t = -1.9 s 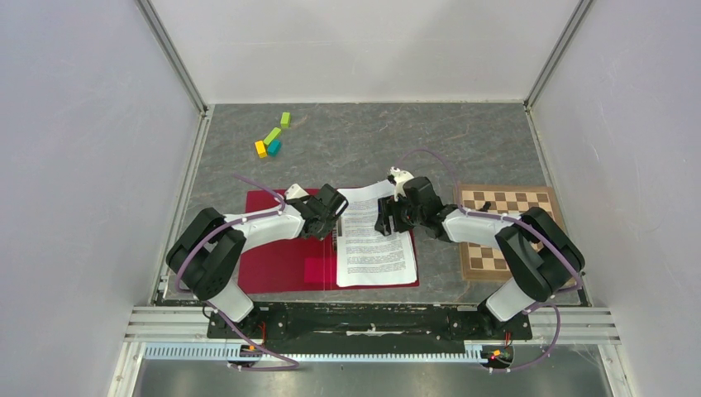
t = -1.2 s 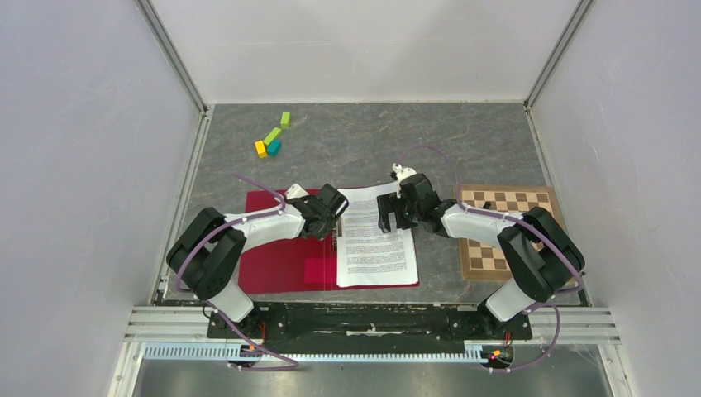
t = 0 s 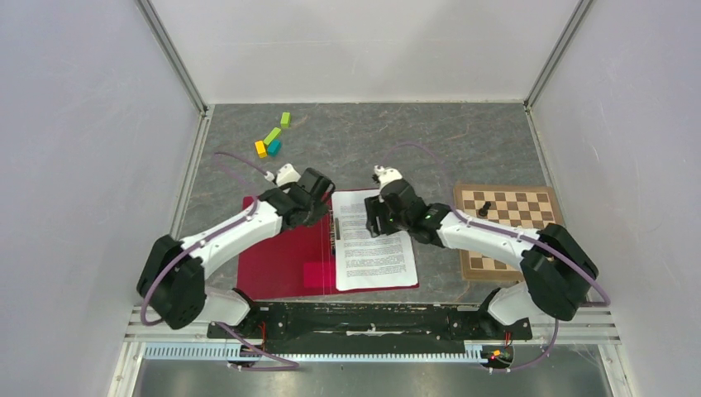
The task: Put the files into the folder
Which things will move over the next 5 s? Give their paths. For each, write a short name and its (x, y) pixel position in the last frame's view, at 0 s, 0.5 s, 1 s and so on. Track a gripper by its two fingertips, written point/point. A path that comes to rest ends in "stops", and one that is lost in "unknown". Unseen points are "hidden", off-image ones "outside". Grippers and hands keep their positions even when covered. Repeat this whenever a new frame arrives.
red folder: (328, 241) (328, 241) (328, 241) (328, 241) (331, 240) (340, 234) (342, 236) stops
white printed paper sheets: (375, 239) (375, 239) (375, 239) (375, 239) (378, 231) (386, 219) (389, 222) (393, 227) stops
robot's left gripper: (318, 213)/(322, 209) (293, 218)/(296, 216) (296, 220)/(297, 219) (298, 223)/(298, 222) (302, 222)/(302, 222) (307, 238)/(307, 238) (307, 246)/(307, 246) (305, 242)/(305, 242) stops
robot's right gripper: (368, 226)/(385, 220) (336, 227)/(347, 223) (336, 228)/(343, 225) (335, 230)/(341, 227) (337, 228)/(340, 227) (349, 218)/(352, 217) (355, 226)/(357, 225) (357, 229)/(362, 227) (357, 225)/(360, 223) (362, 232)/(362, 231) (352, 224)/(356, 222)

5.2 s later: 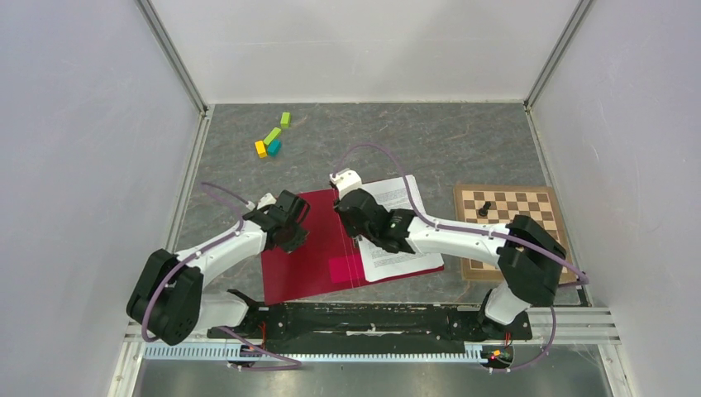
robot's left gripper: (302, 241)/(302, 241) (293, 249)/(293, 249) (288, 262)/(288, 262) stops
robot's right gripper: (343, 218)/(347, 216) (346, 222)/(349, 220) (346, 221)/(349, 219) (345, 221)/(348, 218) (341, 219)/(344, 217) (343, 221)/(345, 220) (343, 223)/(345, 221) (345, 222)/(347, 221) (349, 225)/(350, 224) (354, 227)/(354, 227) (356, 231)/(356, 231)

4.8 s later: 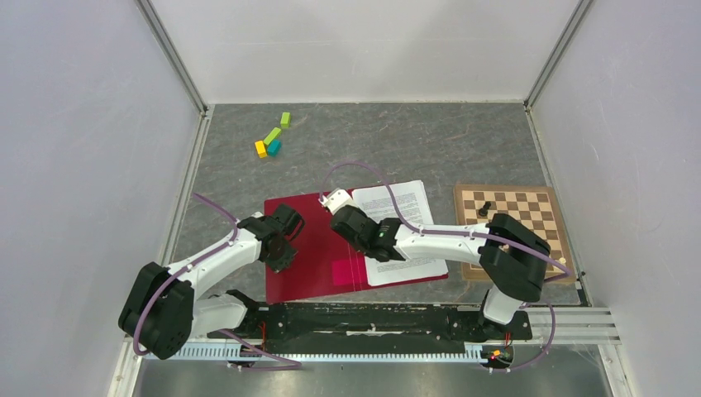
red folder: (352, 241) (352, 241) (353, 243) (353, 243) (353, 243) (353, 242) (355, 239) (358, 235) (361, 230) stops
white printed paper sheets: (399, 232) (399, 232) (399, 237) (399, 237) (399, 237) (400, 235) (402, 230) (405, 223) (407, 217) (409, 212) (409, 210)
robot's left gripper: (286, 264)/(286, 264) (286, 265)/(286, 265) (286, 265)/(286, 265) (286, 265)/(286, 265) (286, 265)/(286, 265) (287, 264)/(287, 264) (289, 262)/(289, 262) (296, 260)/(296, 260) (318, 258)/(318, 258) (346, 255)/(346, 255) (354, 254)/(354, 254)
robot's right gripper: (356, 230)/(356, 230) (356, 233)/(356, 233) (354, 229)/(355, 228) (355, 229)/(357, 227) (357, 230)/(357, 230) (362, 240)/(362, 240) (364, 244)/(364, 244) (370, 240)/(370, 240) (374, 237)/(374, 237) (383, 232)/(383, 232) (381, 231)/(381, 231)

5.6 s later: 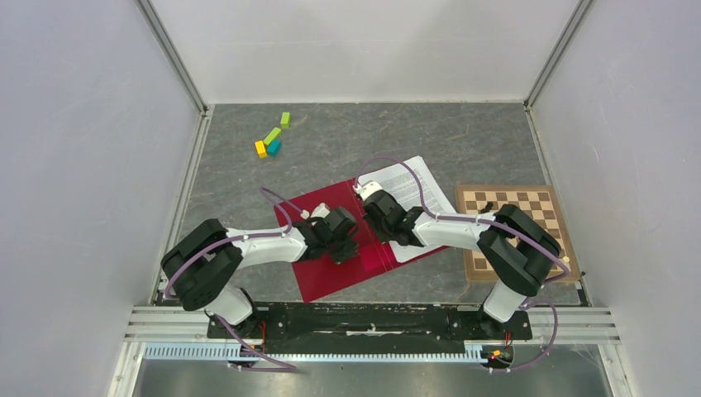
red folder: (363, 227) (363, 227) (363, 227) (363, 227) (363, 227) (363, 227) (362, 227) (352, 229) (342, 229) (336, 228) (335, 228)
white printed paper sheets: (407, 208) (407, 208) (407, 208) (407, 208) (407, 208) (407, 208) (407, 208) (392, 201) (384, 202) (378, 202) (377, 202)
robot's left gripper: (357, 254)/(357, 254) (357, 254)/(357, 254) (357, 254)/(357, 254) (358, 253)/(358, 253) (359, 253)/(359, 253) (359, 253)/(359, 253) (361, 253)/(361, 253) (364, 253)/(364, 253) (345, 246)/(345, 246) (335, 225)/(339, 220) (345, 220)/(347, 218)
robot's right gripper: (380, 232)/(380, 232) (380, 231)/(380, 231) (380, 232)/(380, 232) (380, 231)/(380, 231) (380, 231)/(380, 231) (381, 231)/(381, 231) (380, 231)/(380, 231) (373, 231)/(373, 231) (363, 232)/(363, 232) (357, 232)/(357, 232) (356, 232)/(356, 232)

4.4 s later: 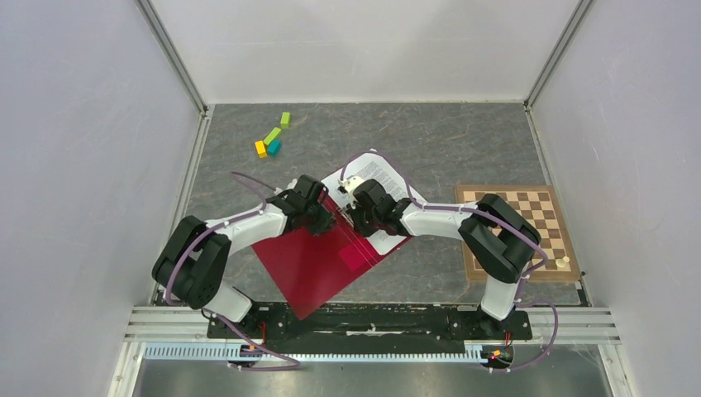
robot's left gripper: (333, 226)/(336, 222) (345, 221)/(348, 218) stops
robot's right gripper: (357, 232)/(357, 232) (356, 232)/(356, 232) (355, 231)/(355, 231) (355, 230)/(355, 230) (355, 229)/(355, 229) (355, 229)/(355, 229) (355, 229)/(355, 229) (352, 230)/(356, 228) (356, 219)/(362, 216) (354, 226)/(359, 225) (354, 226)/(357, 225)

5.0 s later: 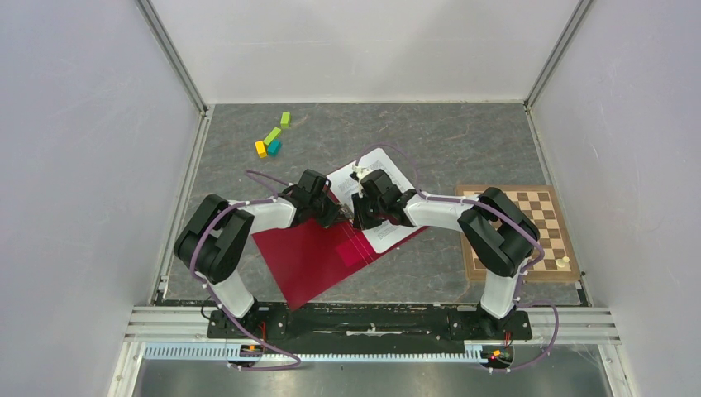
robot's left gripper: (346, 217)/(346, 217) (346, 218)/(346, 218) (346, 217)/(346, 217) (345, 215)/(345, 215) (301, 197)/(316, 185) (256, 247)/(273, 230) (254, 249)/(270, 232) (254, 250)/(270, 232) (255, 250)/(271, 232) (253, 231)/(270, 214) (238, 237)/(251, 219)
robot's right gripper: (354, 226)/(357, 225) (355, 225)/(356, 225) (352, 226)/(353, 225) (350, 225)/(352, 224) (340, 215)/(356, 207) (330, 209)/(345, 197) (338, 214)/(348, 207) (339, 216)/(350, 208) (344, 212)/(349, 209) (347, 208)/(351, 206) (350, 205)/(354, 204)

